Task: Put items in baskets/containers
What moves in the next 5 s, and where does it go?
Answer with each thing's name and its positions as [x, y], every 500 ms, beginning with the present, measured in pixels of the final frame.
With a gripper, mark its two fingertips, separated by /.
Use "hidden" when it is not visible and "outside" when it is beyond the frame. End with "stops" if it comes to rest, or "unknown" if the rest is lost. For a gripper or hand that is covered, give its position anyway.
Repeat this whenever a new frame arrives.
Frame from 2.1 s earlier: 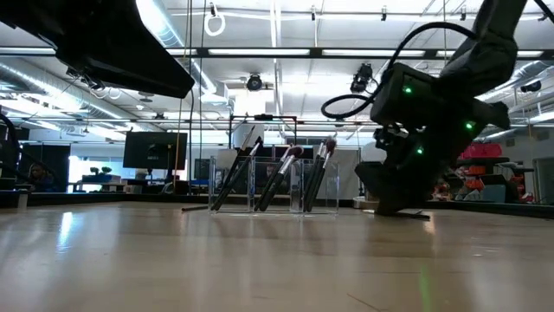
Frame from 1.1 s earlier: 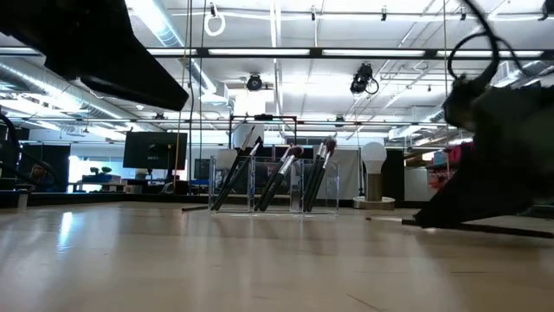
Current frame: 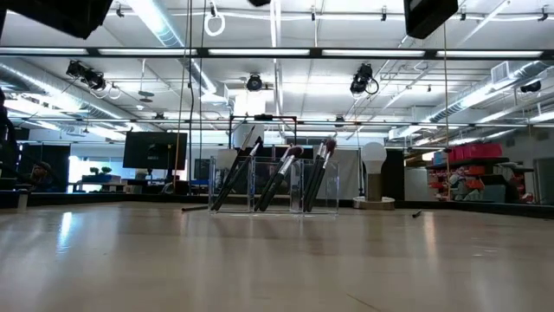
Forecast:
slim black makeup brush: hidden hidden [305, 39] [279, 77] [251, 105] [237, 98] [229, 107] [232, 110] [234, 101] [237, 104] [248, 110]
robot's left gripper: outside outside outside [250, 52]/[250, 51] [256, 84]/[257, 84] [237, 59]/[238, 58] [238, 75]/[239, 74] [237, 80]/[238, 79] [240, 75]/[240, 75] [240, 71]/[241, 71] [254, 80]/[255, 80]
robot's right gripper: outside outside outside [374, 22]/[365, 49] [374, 23]/[366, 48] [374, 26]/[366, 51] [374, 27]/[366, 51] [374, 27]/[366, 52] [371, 30]/[364, 54] [371, 31]/[364, 55] [372, 36]/[365, 59]

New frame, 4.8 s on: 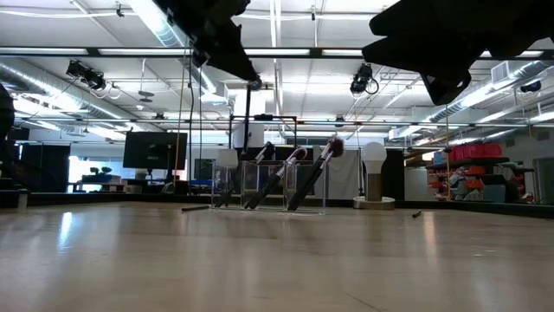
slim black makeup brush: [248, 110] [248, 110] [258, 85] [265, 144] [265, 171] [270, 176] stops
robot's left gripper: [253, 79]/[254, 78] [253, 83]/[254, 83] [263, 58]/[263, 57] [274, 116]/[274, 116] [274, 148]/[276, 148] [271, 125]/[279, 120] [212, 121]/[209, 119] [251, 135]/[251, 135] [236, 132]/[236, 132] [248, 145]/[248, 145] [265, 138]/[265, 138]

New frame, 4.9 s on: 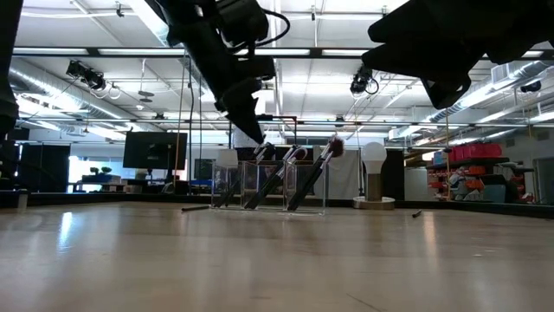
robot's left gripper: [259, 142]/[259, 142] [266, 136]/[266, 136] [211, 135]/[211, 135] [184, 172]/[185, 171] [183, 138]/[183, 137] [183, 137]/[183, 136] [183, 136]/[184, 136] [181, 133]/[181, 132] [182, 132]/[182, 131] [182, 131]/[182, 130] [185, 103]/[185, 102]
robot's right gripper: [370, 39]/[364, 62] [371, 41]/[365, 64] [410, 127]/[412, 136] [413, 179]/[434, 180] [400, 197]/[429, 201] [402, 210]/[422, 213] [392, 221]/[409, 220] [399, 230]/[409, 226] [400, 232]/[403, 229] [401, 234]/[401, 233] [395, 219]/[395, 219]

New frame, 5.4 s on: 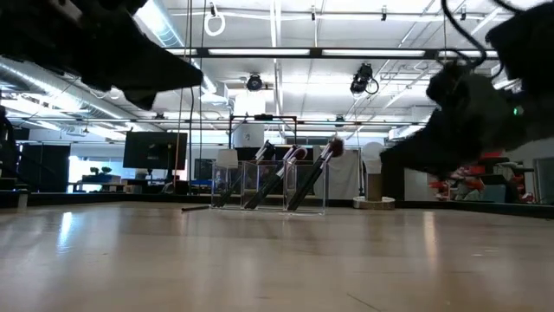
slim black makeup brush: hidden [405, 16] hidden hidden hidden [264, 76] [254, 105] [237, 153] [229, 173] stops
robot's left gripper: [200, 79]/[200, 78] [303, 80]/[301, 70] outside outside outside outside [245, 64]/[245, 64] [246, 125]/[246, 125] [244, 147]/[245, 147] [232, 125]/[239, 120] [160, 156]/[167, 158]
robot's right gripper: [381, 165]/[381, 165] outside outside outside outside [390, 115]/[388, 119] [382, 124]/[381, 128] [379, 120]/[378, 124] [379, 120]/[378, 124] [379, 120]/[378, 124] [375, 115]/[375, 119]

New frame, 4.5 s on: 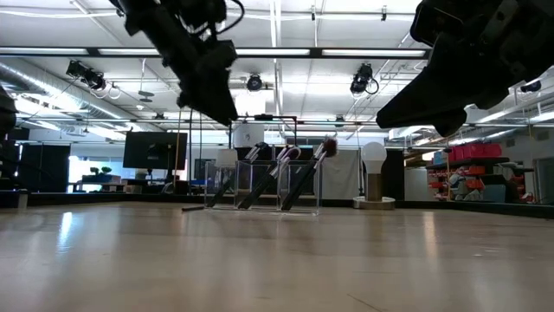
slim black makeup brush: [264, 176] [264, 176] [264, 176] [264, 176] [264, 176] [267, 176] [273, 176] stops
slim black makeup brush: [211, 207] [211, 207] [211, 207] [210, 207] [206, 207] [189, 209] [156, 213] [120, 223] [115, 225] [118, 225] [121, 225]
clear acrylic brush holder: [263, 187] [263, 187] [263, 187] [263, 187] [263, 187] [266, 187] [272, 186] [277, 186] stops
robot's left gripper: [232, 125]/[239, 120] [160, 156]/[167, 158] [176, 181]/[188, 178] [183, 199]/[196, 199] [177, 214]/[185, 215] [154, 223]/[155, 223] [121, 224]/[121, 224] [63, 230]/[61, 228] [113, 211]/[99, 210] [139, 239]/[135, 246] [140, 252]/[140, 253]

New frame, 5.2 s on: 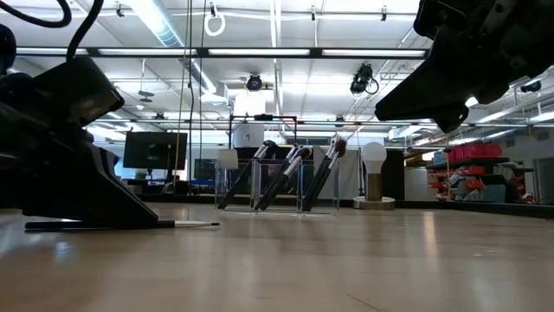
slim black makeup brush: [122, 224] [203, 159] [271, 67] [278, 54] [300, 51] [343, 60] [337, 124] [325, 160] [321, 169] stops
robot's left gripper: [145, 247]/[144, 248] [227, 164]/[227, 163] [295, 56]/[296, 53] [295, 49]/[296, 46] [295, 53]/[296, 46] [291, 92]/[296, 65] [281, 125]/[286, 105] [280, 128]/[285, 110] stops
robot's right gripper: [377, 112]/[377, 116] [369, 157]/[369, 161] [313, 75]/[311, 99] [324, 11]/[321, 36] [316, 40]/[316, 42] [362, 50]/[362, 51] [346, 102]/[347, 102] [330, 130]/[330, 131] [319, 132]/[323, 138] [327, 88]/[334, 94] [396, 51]/[396, 52]

